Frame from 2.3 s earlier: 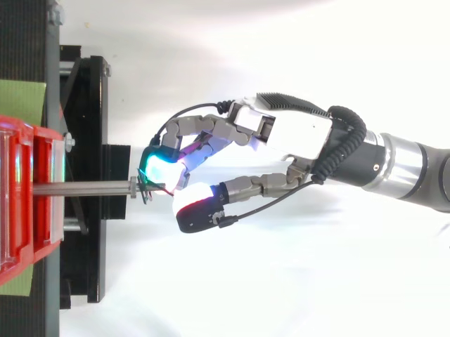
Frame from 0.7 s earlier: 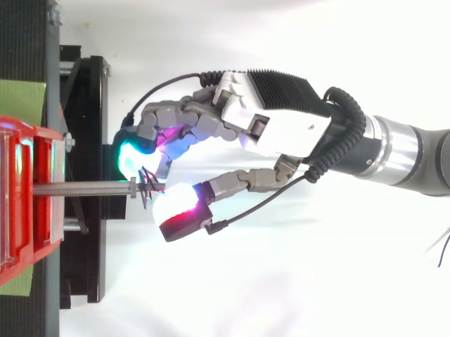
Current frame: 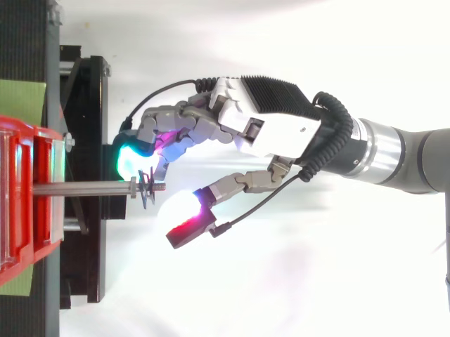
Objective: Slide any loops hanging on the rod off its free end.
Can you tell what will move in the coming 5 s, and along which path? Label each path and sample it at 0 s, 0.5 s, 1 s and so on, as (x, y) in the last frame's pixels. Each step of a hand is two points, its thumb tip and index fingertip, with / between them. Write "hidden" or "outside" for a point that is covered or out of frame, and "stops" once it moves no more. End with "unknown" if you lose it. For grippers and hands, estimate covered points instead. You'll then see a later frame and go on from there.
black rectangular loop: (144, 188) (144, 182) (145, 177) (146, 176) (145, 176) (145, 175) (145, 176) (140, 176) (139, 177) (144, 180) (153, 182)
black angular loop: (151, 185) (149, 182) (148, 179) (148, 178) (147, 178) (147, 176) (148, 177) (149, 174) (148, 173) (149, 178) (160, 179)
robot hand: (160, 221)/(135, 182) (158, 215)/(124, 174) (152, 211)/(117, 170) (145, 207)/(119, 175) (142, 201)/(124, 179) (143, 201)/(124, 179) (147, 204)/(126, 178) (151, 201)/(128, 173) (147, 192)/(129, 176) (149, 191)/(135, 180) (164, 191)/(151, 180)

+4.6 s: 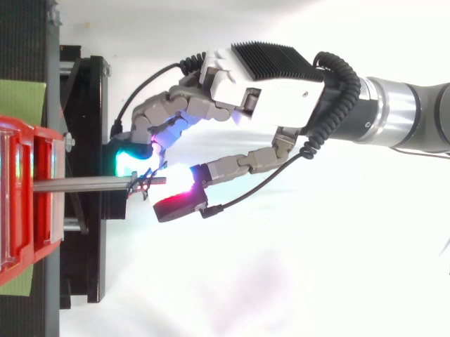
black rectangular loop: (145, 180) (155, 183) (185, 171) (213, 157) (234, 145) (235, 147) (239, 150) (243, 158) (243, 158) (244, 162) (247, 162)
black angular loop: (150, 179) (162, 179) (194, 167) (225, 155) (241, 146) (244, 148) (247, 155) (250, 164) (252, 170) (256, 173) (261, 170)
robot hand: (150, 192)/(136, 181) (168, 190)/(155, 180) (197, 181)/(183, 171) (227, 171)/(215, 162) (242, 164)/(238, 156) (244, 165)/(239, 155) (245, 170)/(241, 158) (249, 180)/(244, 161) (249, 182)/(244, 165) (245, 179)/(243, 166) (241, 174)/(243, 165)

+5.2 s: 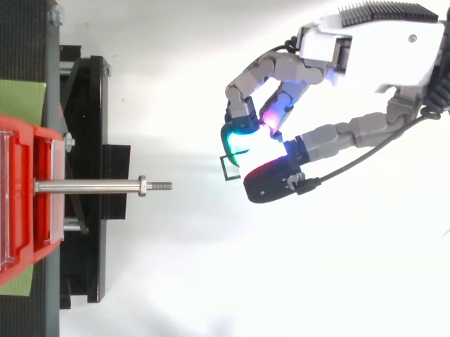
black rectangular loop: (247, 162) (247, 164) (246, 164) (246, 163) (248, 166) (249, 167) (249, 168) (249, 167) (249, 165) (247, 172) (240, 183)
robot hand: (240, 172)/(243, 165) (239, 173)/(242, 167) (237, 171)/(242, 168) (236, 168)/(241, 168) (238, 173)/(240, 169) (239, 176)/(240, 169) (239, 176)/(239, 169) (237, 174)/(240, 169) (236, 172)/(239, 167) (235, 179)/(237, 173) (231, 199)/(229, 183)

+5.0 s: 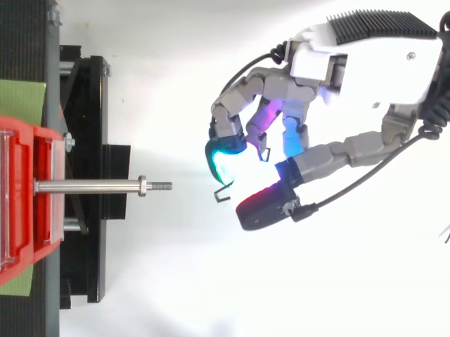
black rectangular loop: (240, 183) (239, 186) (236, 184) (230, 173) (225, 162) (230, 163) (237, 167) (243, 171) stops
black angular loop: (258, 173) (257, 172) (254, 169) (248, 162) (242, 156) (246, 158) (252, 162) (259, 166) stops
robot hand: (231, 199)/(229, 183) (232, 203)/(227, 186) (231, 199)/(225, 185) (228, 181)/(220, 176) (225, 164)/(215, 167) (229, 163)/(220, 169) (236, 168)/(227, 173) (242, 172)/(233, 177) stops

